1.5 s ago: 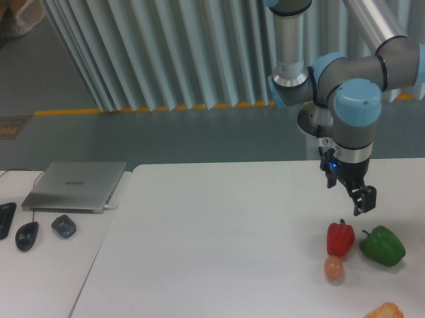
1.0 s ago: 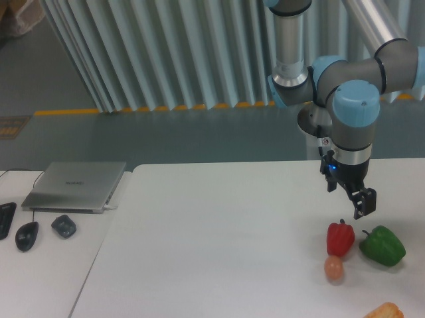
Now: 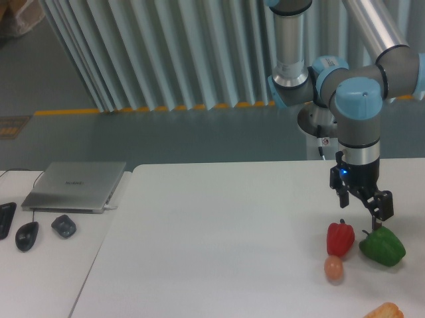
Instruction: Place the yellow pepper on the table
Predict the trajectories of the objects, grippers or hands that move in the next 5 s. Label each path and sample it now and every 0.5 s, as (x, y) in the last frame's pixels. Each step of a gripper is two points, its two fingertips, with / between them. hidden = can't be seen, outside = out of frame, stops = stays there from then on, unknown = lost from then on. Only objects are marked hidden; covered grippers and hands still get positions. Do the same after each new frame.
gripper: (376, 226)/(346, 207) (392, 227)/(358, 209) outside/(400, 205) outside outside outside outside outside outside outside outside

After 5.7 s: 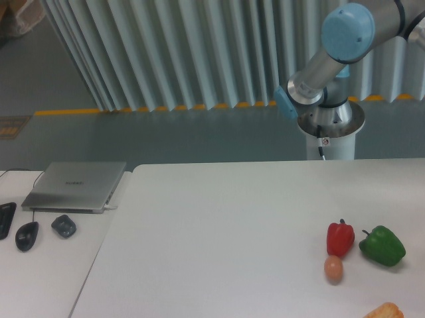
yellow bell pepper: hidden hidden hidden hidden hidden (374, 222) (316, 223) (291, 225) (295, 234) (299, 242) (301, 243)
gripper: outside outside outside outside outside/(410, 219) (395, 222)/(369, 215) (321, 225)/(301, 214) (292, 228)/(274, 217) (303, 241)/(283, 230) (313, 245)/(293, 235) (318, 246)/(287, 231)

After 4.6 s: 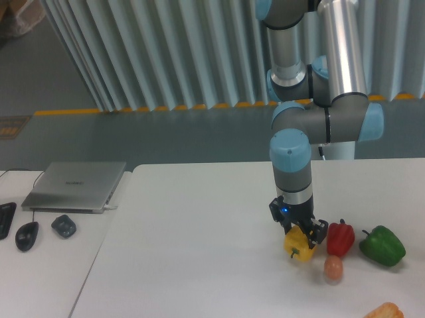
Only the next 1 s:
gripper: (313, 245)/(293, 235) (318, 246)/(288, 231) (334, 234)/(308, 215)

